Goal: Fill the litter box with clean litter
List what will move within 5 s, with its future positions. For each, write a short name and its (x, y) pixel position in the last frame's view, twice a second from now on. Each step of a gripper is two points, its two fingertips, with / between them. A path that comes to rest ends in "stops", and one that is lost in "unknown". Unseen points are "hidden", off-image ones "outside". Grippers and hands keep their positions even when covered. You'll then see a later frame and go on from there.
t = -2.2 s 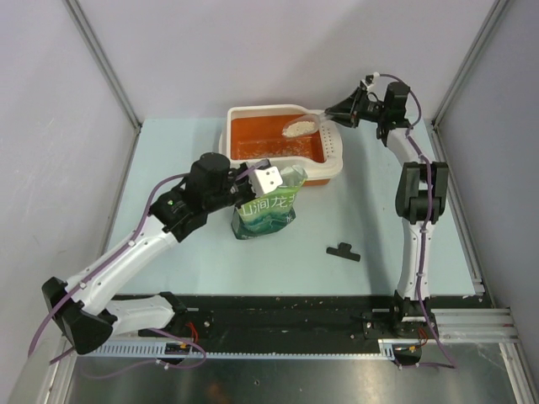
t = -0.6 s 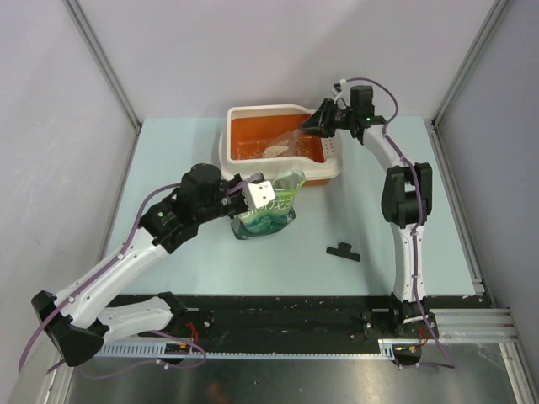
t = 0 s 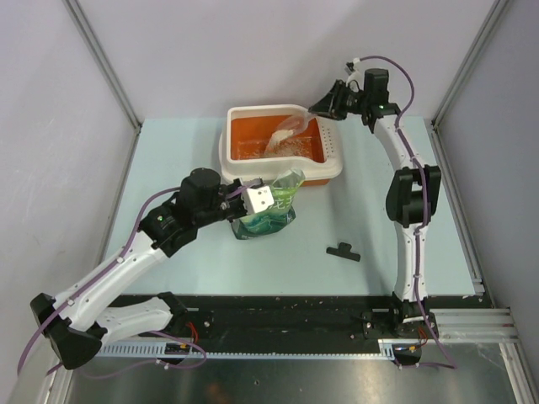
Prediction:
clear plastic scoop: (290, 129) (316, 117) (309, 119) (293, 167) (288, 176) (284, 178) hidden hidden hidden (290, 177) (293, 176)
robot's left gripper: (256, 194)/(256, 194) (257, 196)/(257, 196) (257, 193)/(257, 193) (255, 187)/(255, 187) (253, 184)/(253, 184) (253, 183)/(253, 183) (256, 185)/(256, 185) (258, 185)/(258, 185) (252, 185)/(252, 185) (252, 187)/(252, 187) (256, 188)/(256, 188)
robot's right gripper: (311, 110)/(313, 112) (319, 104)/(323, 104) (322, 100)/(326, 96) (306, 150)/(309, 146) (287, 167)/(291, 163) (288, 171)/(293, 169) (283, 184)/(289, 182) (276, 186)/(281, 186) (290, 171)/(293, 173) (303, 163)/(304, 167) (308, 161)/(308, 164)

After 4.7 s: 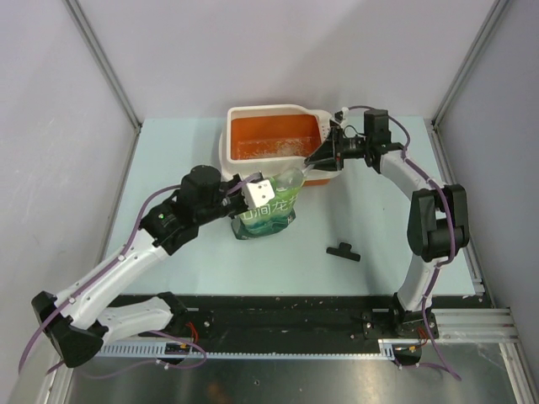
clear plastic scoop: (292, 177) (294, 175) (296, 175) (298, 171) (300, 167) (304, 157) (313, 138) (326, 126) (330, 122) (320, 110) (375, 130)
robot's left gripper: (256, 189)/(256, 189) (256, 188)/(256, 188) (256, 188)/(256, 188) (255, 186)/(255, 186) (254, 185)/(254, 185) (252, 184)/(252, 184) (251, 181)/(251, 181) (250, 180)/(250, 180) (252, 184)/(252, 184) stops
robot's right gripper: (306, 162)/(306, 165) (309, 157)/(309, 161) (312, 159)/(313, 163) (315, 154)/(316, 158) (320, 151)/(320, 154) (325, 144)/(324, 147) (335, 118)/(335, 122) (353, 111)/(354, 113) (355, 117)/(357, 119) (332, 95)/(336, 94) (383, 117)/(387, 118)

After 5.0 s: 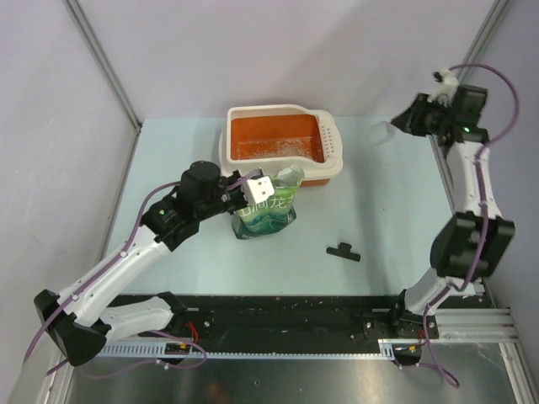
clear plastic scoop: (381, 132) (366, 210) (372, 216) (377, 220) (382, 225) stops
robot's left gripper: (255, 185)/(255, 185) (258, 187)/(258, 187) (260, 186)/(260, 186) (259, 188)/(259, 188) (258, 187)/(258, 187) (255, 183)/(255, 183) (256, 180)/(256, 180) (254, 180)/(254, 180) (254, 179)/(254, 179) (235, 137)/(248, 154) (248, 148)/(248, 148)
robot's right gripper: (390, 121)/(395, 122) (392, 196)/(394, 199) (396, 212)/(404, 225) (415, 199)/(431, 211) (327, 196)/(340, 182) (290, 205)/(298, 189) (281, 201)/(286, 190) (280, 197)/(283, 189) (279, 191)/(281, 186) stops

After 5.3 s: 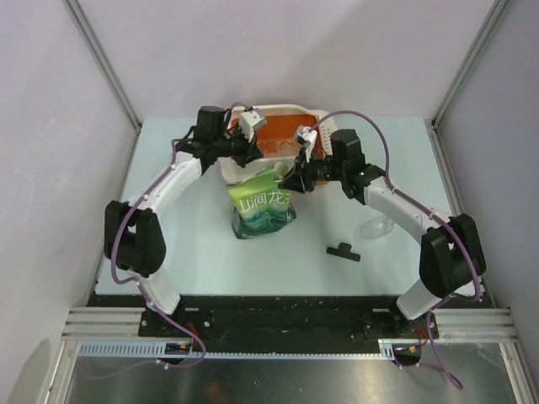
robot's left gripper: (264, 156)/(264, 156) (282, 168)/(282, 168) (286, 168)/(286, 168) (289, 172)/(289, 172) (288, 169)/(288, 169) (285, 166)/(285, 166) (269, 144)/(269, 144) (248, 136)/(251, 138) (265, 151)/(267, 153) (280, 162)/(281, 163) (282, 165)/(282, 165)
robot's right gripper: (279, 185)/(281, 182) (279, 182)/(280, 180) (278, 180)/(279, 178) (282, 179)/(284, 175) (282, 182)/(283, 178) (283, 180)/(289, 170) (300, 169)/(307, 153) (297, 183)/(298, 163) (290, 181)/(291, 170) (287, 180)/(288, 168) (292, 175)/(293, 159)

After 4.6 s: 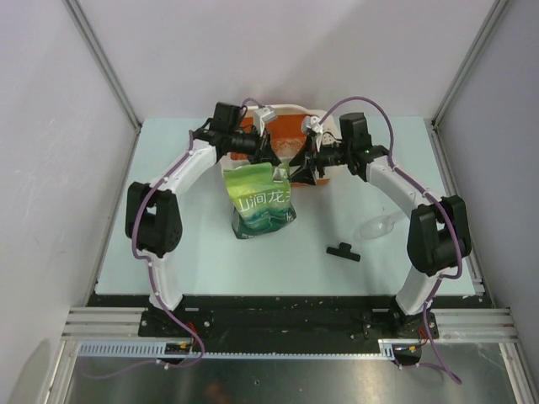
robot's left gripper: (281, 163)/(281, 163) (281, 166)/(281, 166) (280, 167)/(280, 167) (280, 167)/(280, 167) (280, 168)/(280, 168) (278, 170)/(278, 170) (277, 170)/(277, 170) (270, 168)/(270, 168) (223, 166)/(229, 170) (202, 182)/(215, 193) (234, 188)/(243, 197)
robot's right gripper: (287, 180)/(288, 166) (294, 173)/(295, 158) (294, 184)/(295, 164) (287, 179)/(290, 157) (284, 184)/(284, 163) (281, 183)/(279, 168) (278, 180)/(278, 171) (273, 185)/(271, 176) (272, 186)/(271, 183) (270, 181)/(270, 181) (273, 188)/(273, 188)

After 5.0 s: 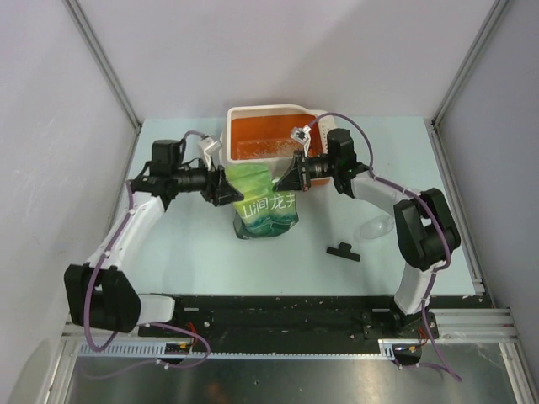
green litter bag: (263, 202) (274, 204) (277, 204) (278, 205) (280, 206) (283, 207) (285, 209) (289, 209) (291, 210) stops
robot's left gripper: (235, 188)/(244, 197) (258, 193)/(258, 193) (263, 189)/(263, 189) (259, 189)/(263, 190) (261, 195)/(263, 194) (262, 197)/(264, 193) (266, 201)/(266, 201) (267, 196)/(267, 196) (251, 164)/(255, 161) (280, 168)/(285, 190) (291, 193)/(291, 205)
robot's right gripper: (273, 188)/(273, 188) (286, 191)/(286, 191) (285, 193)/(286, 191) (288, 192)/(288, 192) (291, 193)/(291, 193) (294, 191)/(294, 191) (297, 194)/(297, 194) (300, 193)/(300, 193) (302, 191)/(302, 191) stops

